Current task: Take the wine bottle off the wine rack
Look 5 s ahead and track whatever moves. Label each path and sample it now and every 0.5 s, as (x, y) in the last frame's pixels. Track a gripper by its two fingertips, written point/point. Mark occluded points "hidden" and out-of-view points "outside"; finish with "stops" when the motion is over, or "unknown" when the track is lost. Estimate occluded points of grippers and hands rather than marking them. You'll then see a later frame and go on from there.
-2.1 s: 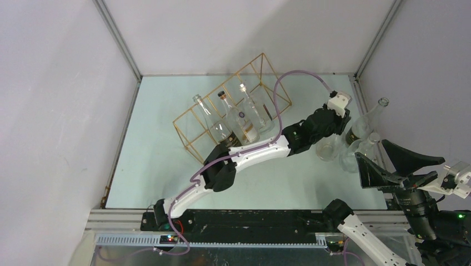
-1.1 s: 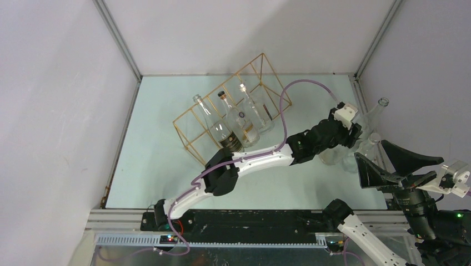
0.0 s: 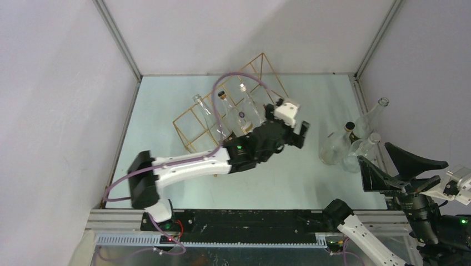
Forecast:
robot's left gripper: (284, 114)/(307, 126) (207, 112)/(228, 107) (193, 116)/(210, 106) (199, 114)/(214, 105) (200, 111)/(212, 103) (203, 108)/(209, 104) (202, 108)/(209, 104) (205, 109)/(212, 106) (209, 112)/(217, 109) (211, 113)/(219, 111) (217, 116)/(225, 115)
robot's right gripper: (359, 152)/(384, 140) (354, 148)/(379, 138) (354, 146)/(379, 139) (355, 145)/(380, 139) (355, 145)/(380, 139) (355, 145)/(380, 139) (356, 145)/(381, 139) (356, 145)/(381, 139) (355, 145)/(380, 139) (352, 145)/(376, 139) (351, 145)/(375, 139)

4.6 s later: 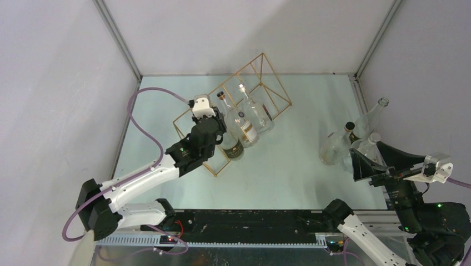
wine bottle with dark label: (224, 135) (229, 138) (234, 142) (251, 144) (273, 143) (297, 138) (317, 132) stops
robot's left gripper: (213, 114)/(221, 113) (219, 116)/(227, 116) (231, 121)/(239, 122) (247, 124)/(255, 126) (274, 125)/(282, 127) (304, 118)/(311, 122) (327, 111)/(334, 115) (326, 111)/(338, 118) (318, 114)/(334, 124) (298, 99)/(321, 110) (232, 104)/(252, 103)

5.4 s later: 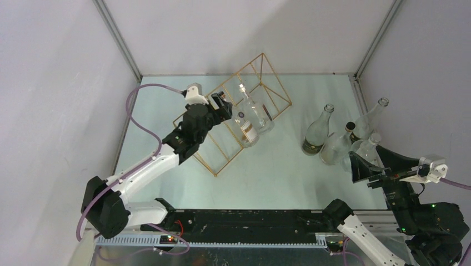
bottle with white and gold label: (241, 123) (241, 123) (241, 123) (241, 123) (241, 124) (241, 125) (244, 127) (247, 131) (253, 137) (271, 142) (288, 149)
robot's left gripper: (213, 109)/(230, 103) (216, 106)/(230, 101) (221, 102)/(232, 97) (223, 102)/(232, 98) (225, 101)/(231, 99) (227, 103)/(233, 101) (234, 106)/(241, 105) (241, 110)/(248, 111) (252, 115)/(259, 117) (272, 120)/(280, 123) (292, 130)/(299, 133)

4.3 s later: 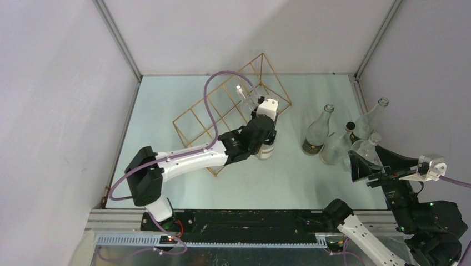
bottle with white and gold label: (266, 140) (283, 147) (299, 154) (310, 157) (314, 156) stops
robot's left gripper: (266, 119)/(273, 121) (286, 127)/(293, 130) (304, 134)/(311, 138) (315, 137)/(322, 141) (323, 134)/(330, 139) (325, 134)/(332, 139) (326, 126)/(340, 133) (318, 126)/(336, 136) (293, 123)/(314, 133) (241, 100)/(261, 98) (232, 98)/(250, 92)
robot's right gripper: (350, 147)/(374, 144) (350, 147)/(375, 144) (355, 146)/(379, 144) stops

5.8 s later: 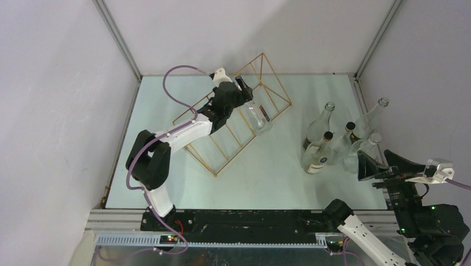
wide clear glass bottle: (255, 114) (255, 114) (255, 114) (255, 114) (256, 116) (261, 121) (272, 134) (281, 139) (292, 145) stops
robot's left gripper: (236, 95)/(250, 89) (238, 93)/(249, 88) (238, 94)/(247, 89) (240, 92)/(246, 89) (243, 95)/(249, 93) (257, 101)/(265, 102) (271, 114)/(279, 117) (281, 118)/(289, 121) (296, 127)/(304, 131) (298, 126)/(311, 131) (292, 119)/(313, 126)

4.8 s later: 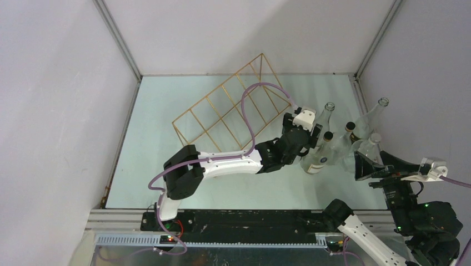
gold wire wine rack: (233, 114) (233, 114) (233, 114) (233, 114) (231, 112) (227, 108) (224, 104) stops
robot's left gripper: (297, 121)/(316, 128) (278, 115)/(300, 122) (228, 140)/(248, 142) (188, 160)/(202, 153) (177, 141)/(190, 131) (163, 107)/(177, 98) (160, 124)/(178, 112) (165, 141)/(186, 134) (162, 147)/(184, 141) (157, 147)/(178, 143) (155, 147)/(177, 142)
robot's right gripper: (356, 149)/(379, 149) (353, 148)/(377, 148) (341, 144)/(365, 143) (333, 145)/(355, 145) (332, 145)/(353, 146) (334, 148)/(353, 148) (335, 149)/(356, 149) (315, 150)/(340, 146) (310, 138)/(332, 139) (331, 145)/(357, 145) (338, 151)/(365, 153)

